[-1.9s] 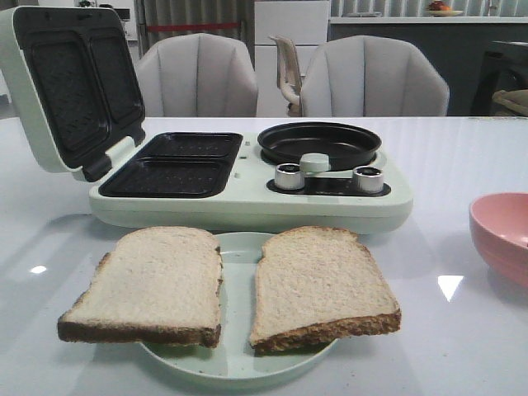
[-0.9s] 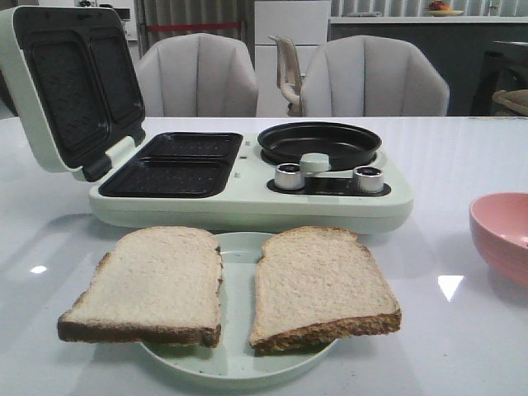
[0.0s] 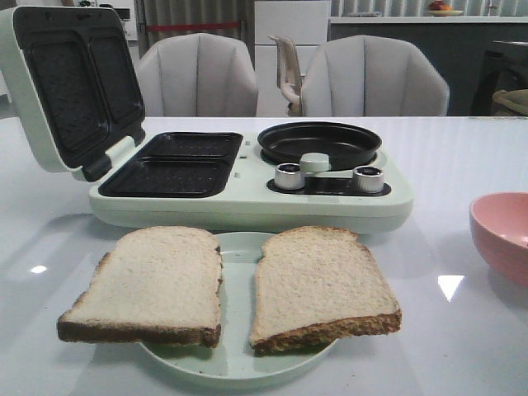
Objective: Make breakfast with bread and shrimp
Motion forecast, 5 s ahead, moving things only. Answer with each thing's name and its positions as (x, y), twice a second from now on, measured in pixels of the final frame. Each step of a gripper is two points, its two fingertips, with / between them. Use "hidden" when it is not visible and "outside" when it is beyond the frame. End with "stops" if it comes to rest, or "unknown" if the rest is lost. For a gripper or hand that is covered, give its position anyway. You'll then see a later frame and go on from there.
bread slice: (148, 285) (148, 285) (148, 285) (149, 285) (157, 276) (166, 258) (178, 198) (190, 137) (198, 106) (197, 121) (194, 134)
robot's left gripper: outside outside outside (19, 242)/(9, 348) (127, 248)/(123, 333) (123, 277)/(120, 311) (83, 113)/(88, 140) (125, 41)/(130, 62) (166, 78)/(170, 92) (170, 91)/(177, 116) (165, 69)/(175, 109)

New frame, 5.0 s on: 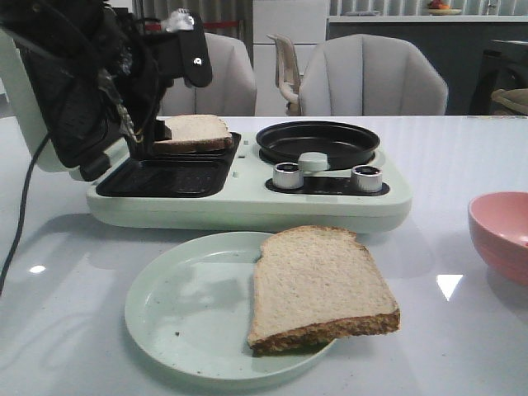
bread slice: (319, 288) (319, 288) (319, 288) (319, 288) (319, 288) (319, 288) (312, 235) (254, 145) (176, 138) (165, 157) (166, 160)
robot's left gripper: (164, 68)/(175, 107) (91, 30)/(130, 76) outside/(1, 77) outside stops
robot's right gripper: outside outside outside outside (374, 288)/(430, 305) (335, 281)/(371, 292) (341, 244)/(365, 252) (254, 94)/(276, 105) (175, 117)/(193, 127) (181, 133)/(216, 150) (309, 106)/(349, 102)

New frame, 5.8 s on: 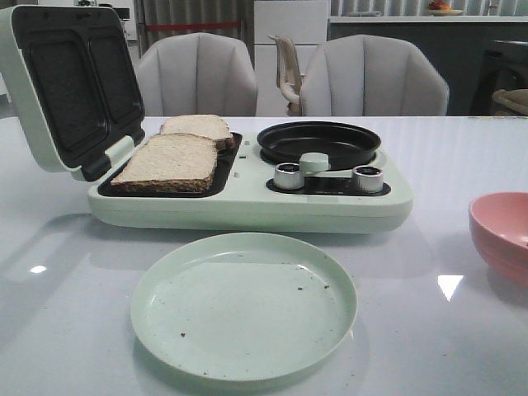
mint green sandwich maker lid: (72, 90) (72, 90) (72, 90) (98, 93) (131, 97) (169, 135) (172, 145) stops
pink bowl: (518, 237) (518, 237) (518, 237) (518, 237) (518, 237) (518, 237) (518, 237) (518, 237) (518, 237) (518, 236) (513, 220)
robot's left gripper: outside outside outside outside (65, 32)/(71, 25) (133, 35)/(141, 30) (60, 4)/(69, 0) outside stops

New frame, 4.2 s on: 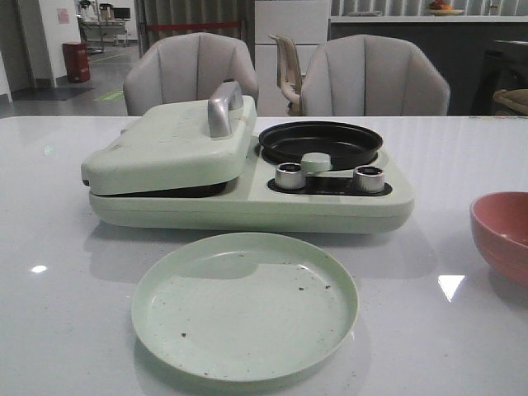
pink bowl: (518, 237) (518, 236) (497, 167) (422, 58) (348, 20) (345, 8) (346, 3) (446, 62) (508, 201) (511, 218) (512, 222)
shrimp: hidden hidden (484, 144) (422, 90) (346, 57) (326, 105) (298, 151) stops
shrimp: hidden hidden (500, 132) (434, 77) (356, 51) (340, 98) (347, 148) stops
robot's right gripper: outside outside outside outside outside outside outside (506, 12)/(523, 0) outside outside outside

